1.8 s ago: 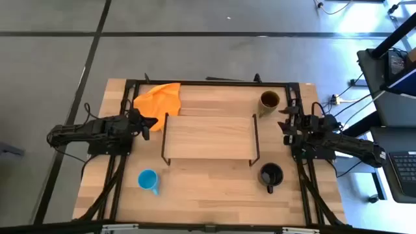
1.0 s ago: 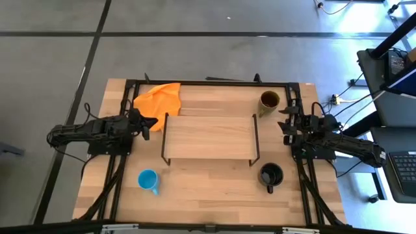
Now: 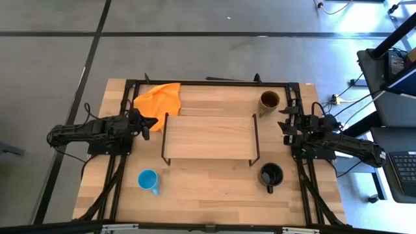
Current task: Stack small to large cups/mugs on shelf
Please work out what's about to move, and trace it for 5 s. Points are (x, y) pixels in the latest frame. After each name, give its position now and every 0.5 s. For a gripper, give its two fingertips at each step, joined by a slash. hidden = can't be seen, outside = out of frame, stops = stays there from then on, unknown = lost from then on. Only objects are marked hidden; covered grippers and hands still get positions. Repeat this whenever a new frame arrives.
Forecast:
robot's left gripper: (157, 119)/(158, 120) (157, 119)/(158, 120) (157, 118)/(158, 119) (151, 108)/(152, 109) (152, 101)/(152, 101) (141, 90)/(141, 90) stops
robot's right gripper: (278, 122)/(279, 111) (278, 122)/(279, 111) (278, 122)/(279, 111) (296, 121)/(298, 109) (295, 115)/(298, 104) (297, 109)/(301, 99) (305, 110)/(303, 100) (304, 109)/(301, 100) (306, 104)/(303, 95) (307, 101)/(303, 93) (291, 95)/(289, 89)

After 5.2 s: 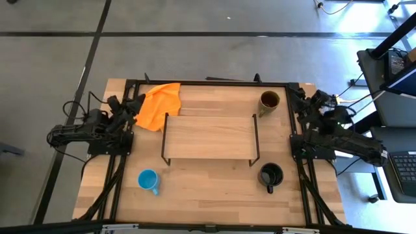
robot's left gripper: (146, 96)/(146, 96) (154, 103)/(155, 103) (155, 113)/(156, 114) (153, 111)/(154, 112) (153, 111)/(154, 112) (153, 111)/(154, 112) (153, 111)/(154, 112) (154, 112)/(155, 113) (154, 113)/(155, 114) (155, 114)/(156, 115) (156, 116)/(157, 117)
robot's right gripper: (287, 92)/(285, 86) (277, 74)/(283, 72) (279, 68)/(287, 68) (276, 68)/(284, 69) (280, 68)/(289, 67) (280, 83)/(289, 82) (276, 95)/(284, 94) (271, 90)/(279, 88) (271, 87)/(278, 86) (272, 82)/(278, 82) (268, 92)/(274, 94)

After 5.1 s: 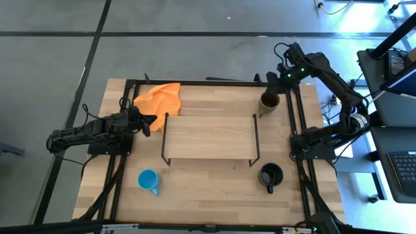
robot's right gripper: (264, 92)/(270, 94) (254, 46)/(257, 47) (271, 45)/(280, 43) (258, 45)/(266, 41) (262, 70)/(270, 67) (271, 89)/(279, 87) (276, 97)/(284, 96) (275, 93)/(284, 93) (275, 94)/(283, 94) (272, 99)/(280, 100) (276, 104)/(285, 105)

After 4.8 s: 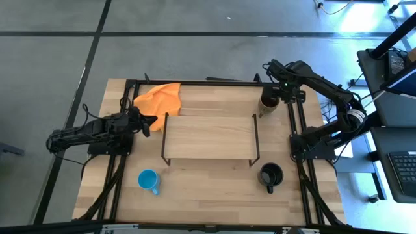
robot's right gripper: (276, 102)/(284, 104) (274, 101)/(282, 103) (277, 100)/(285, 103) (276, 108)/(283, 113) (271, 109)/(278, 114) (275, 104)/(281, 109) (273, 107)/(279, 112) (271, 103)/(277, 109) stops

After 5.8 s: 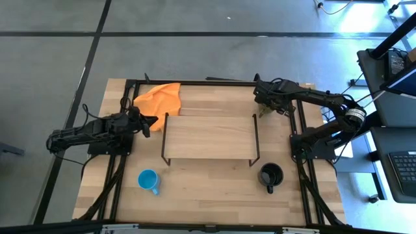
olive green mug: (268, 103) (267, 103) (267, 103) (266, 103) (266, 103) (265, 103) (265, 102) (264, 101) (263, 100) (262, 96) (258, 87)
robot's right gripper: (269, 106)/(276, 110) (268, 105)/(275, 109) (270, 104)/(276, 108) (272, 103)/(276, 106) (272, 103)/(275, 106) (272, 103)/(276, 105) (273, 103)/(276, 104) (274, 101)/(275, 102) (273, 101)/(275, 102) (270, 95)/(272, 96) (268, 87)/(269, 88)

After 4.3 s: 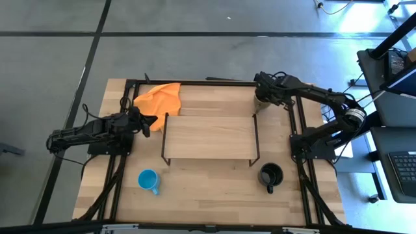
olive green mug: (263, 99) (260, 92) (255, 81) (244, 74) (235, 100) (236, 121) (241, 129) stops
robot's right gripper: (272, 99)/(273, 100) (269, 91)/(270, 91) (265, 80)/(266, 80) (254, 75)/(255, 76) (248, 99)/(249, 99) (248, 119)/(250, 120) (256, 128)/(258, 128) (254, 130)/(256, 130) (251, 128)/(255, 129) (250, 126)/(256, 127) (259, 115)/(265, 116)

